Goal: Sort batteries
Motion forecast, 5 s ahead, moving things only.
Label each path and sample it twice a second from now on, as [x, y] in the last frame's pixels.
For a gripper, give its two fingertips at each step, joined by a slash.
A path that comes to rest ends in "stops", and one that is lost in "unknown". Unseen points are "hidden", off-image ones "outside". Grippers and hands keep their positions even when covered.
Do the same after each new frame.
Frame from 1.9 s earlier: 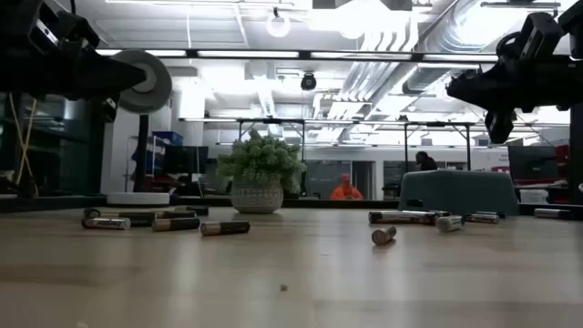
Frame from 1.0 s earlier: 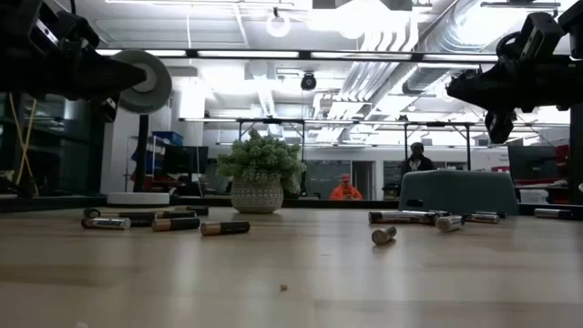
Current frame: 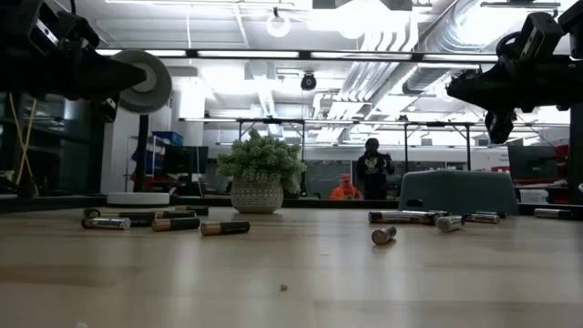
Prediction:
green plastic basket: hidden hidden hidden hidden hidden hidden hidden [77, 180] [212, 186] [279, 185] [310, 154]
black and copper battery: [128, 219] [128, 219] [128, 219] [128, 219] [128, 219] [128, 219] [128, 219] hidden [162, 211] stops
black and copper battery: [176, 224] [176, 224] [176, 224] [176, 224] [176, 224] [176, 224] [176, 224] hidden hidden hidden [206, 211]
black and copper battery: [225, 228] [225, 228] [225, 228] [225, 228] [224, 228] [224, 228] [224, 228] [224, 228] hidden hidden [257, 210]
silver battery: [107, 223] [107, 223] [107, 223] [107, 223] [107, 223] [107, 223] [107, 223] hidden [394, 228] [470, 231] [566, 233]
silver battery: [384, 236] [384, 236] [384, 236] [384, 236] [384, 236] [385, 236] [385, 236] [385, 236] [393, 236] [416, 237] [444, 238]
silver battery: [450, 223] [450, 223] [450, 223] [450, 223] [450, 223] [450, 223] [450, 223] [450, 223] [450, 223] [456, 224] [467, 224]
robot's left gripper: [147, 77]/[147, 77] [147, 78]/[147, 78] [164, 41]/[164, 41] outside outside outside outside outside [158, 211]/[158, 211] [192, 193]/[192, 193] [238, 144]/[238, 144]
robot's right gripper: [446, 94]/[446, 94] [446, 94]/[446, 94] [446, 94]/[446, 94] [446, 61]/[446, 61] outside [356, 13]/[356, 13] [355, 19]/[355, 19] [367, 28]/[367, 28] [371, 115]/[371, 115] [351, 195]/[351, 195] [360, 212]/[360, 212]

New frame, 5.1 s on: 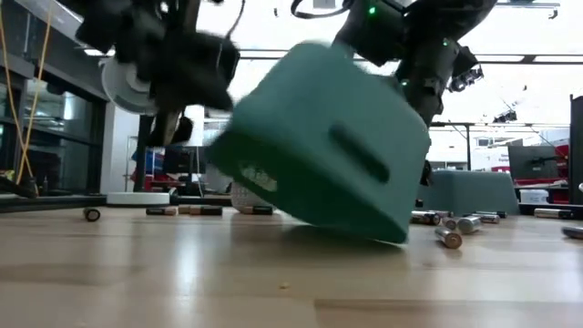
green plastic basket: [321, 144] [191, 143] [185, 144] [205, 149] [225, 182] stops
black and copper battery: [92, 215] [92, 215] [92, 215] [92, 215] [92, 215] [92, 215] [92, 215] [73, 215] [100, 158] hidden hidden
silver battery: [448, 238] [455, 239] [471, 239] stops
robot's left gripper: [250, 108]/[250, 108] [280, 25]/[280, 25] [188, 59]/[188, 59] [287, 110]/[287, 110] [254, 27]/[254, 27] [123, 116]/[117, 111] [117, 203]/[83, 209] [88, 226]/[83, 226] [185, 92]/[183, 90] [189, 99]/[188, 82] outside
robot's right gripper: [354, 211]/[354, 211] [291, 158]/[291, 158] [328, 108]/[328, 108] [328, 81]/[328, 81] [329, 72]/[329, 72] [329, 72]/[329, 72] [329, 73]/[329, 73] [329, 74]/[329, 74] [330, 76]/[330, 76] [330, 76]/[330, 76] [334, 80]/[334, 80]

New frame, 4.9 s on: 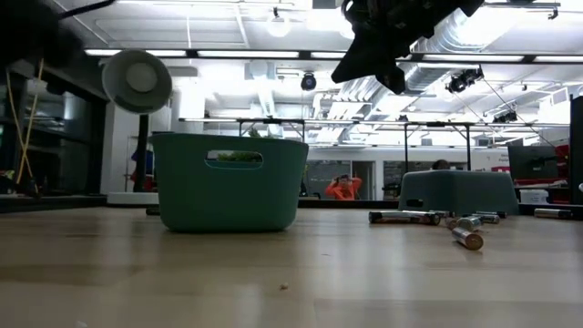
robot's left gripper: outside outside outside outside outside outside outside [150, 107]/[153, 105] [229, 105]/[238, 92] [173, 152]/[179, 147] [160, 204]/[148, 204]
robot's right gripper: [334, 80]/[334, 80] [333, 82]/[333, 82] [334, 80]/[334, 80] [334, 78]/[334, 78] [335, 79]/[335, 79] [335, 80]/[335, 80] [335, 80]/[335, 80] [336, 52]/[336, 52] [342, 36]/[342, 36] [341, 41]/[341, 41] [341, 42]/[341, 42]

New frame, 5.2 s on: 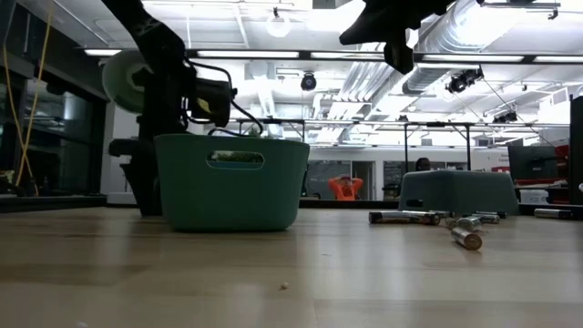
black and copper battery: [162, 211] [178, 165] [193, 119] hidden hidden hidden hidden hidden hidden hidden hidden
robot's left gripper: [158, 220]/[147, 221] [168, 171]/[168, 171] [205, 121]/[205, 121] [195, 136]/[198, 134] [202, 179]/[205, 173] [201, 198]/[199, 199] [193, 222]/[193, 222] [199, 170]/[200, 170] [218, 111]/[217, 108] [139, 123]/[149, 111] outside

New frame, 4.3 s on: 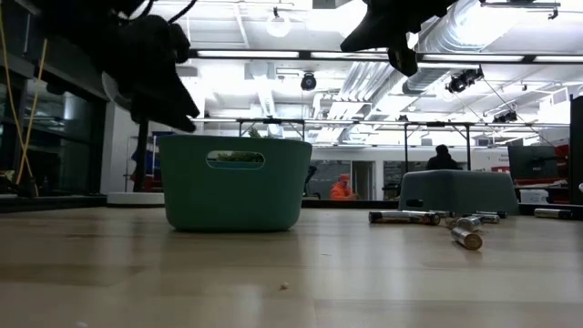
green plastic basket: [234, 182] [234, 182] [234, 182] [235, 182] [237, 183] [239, 183] [240, 183] [240, 183] [240, 183] [246, 183] [257, 183]
robot's left gripper: [195, 129]/[199, 116] outside outside outside outside outside outside outside outside outside outside

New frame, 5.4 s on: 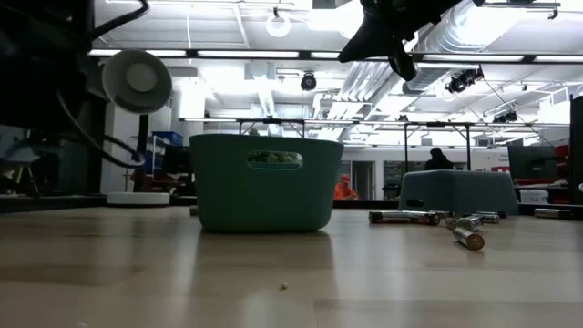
green plastic basket: [266, 182] [266, 182] [266, 182] [266, 182] [266, 182] [266, 182] [266, 182] [266, 182] [237, 182] [201, 182] [201, 182]
robot's left gripper: outside outside outside outside outside [131, 141]/[131, 141] [272, 107]/[276, 100] [231, 75]/[237, 59] [168, 83]/[177, 66] [169, 115]/[181, 105] [192, 113]/[202, 104]
robot's right gripper: [340, 59]/[340, 59] [340, 59]/[340, 59] [339, 58]/[339, 58] [341, 61]/[341, 61] [342, 65]/[342, 65] [341, 36]/[341, 36] [347, 10]/[347, 10] [335, 99]/[335, 99] [327, 208]/[327, 208] [309, 170]/[309, 170] [298, 171]/[298, 171]

